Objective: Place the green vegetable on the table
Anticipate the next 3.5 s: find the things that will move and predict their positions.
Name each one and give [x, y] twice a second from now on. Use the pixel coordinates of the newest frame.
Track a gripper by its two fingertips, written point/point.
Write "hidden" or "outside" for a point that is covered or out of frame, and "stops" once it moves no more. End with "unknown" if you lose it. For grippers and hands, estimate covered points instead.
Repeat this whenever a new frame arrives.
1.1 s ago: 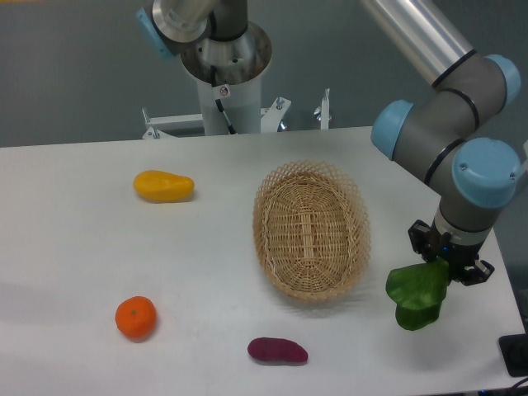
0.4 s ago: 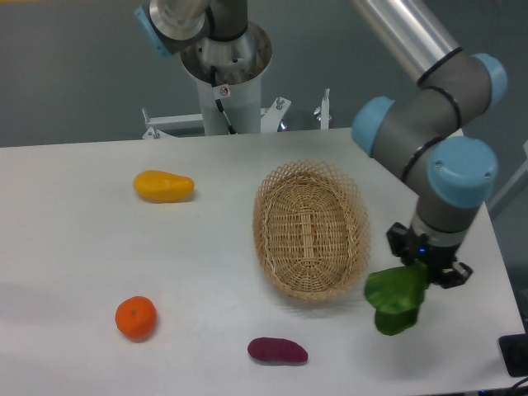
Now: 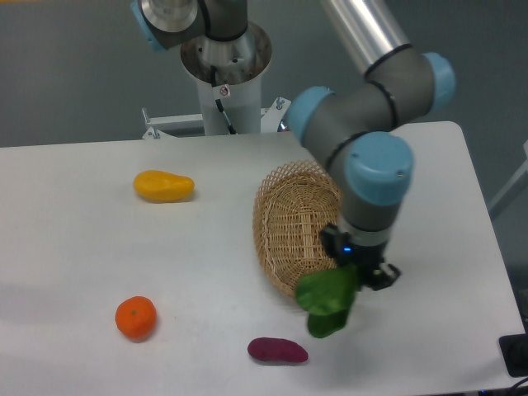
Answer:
green bok choy: [337, 292] [248, 283] [174, 254] [157, 257] [140, 261] stops
gripper: [365, 284]/[345, 270] [273, 281]/[256, 265] [202, 254]/[188, 238] [165, 240]/[151, 221] [159, 246]/[137, 212] [218, 267]/[187, 236] [331, 276]/[292, 248] [420, 265]/[379, 235]

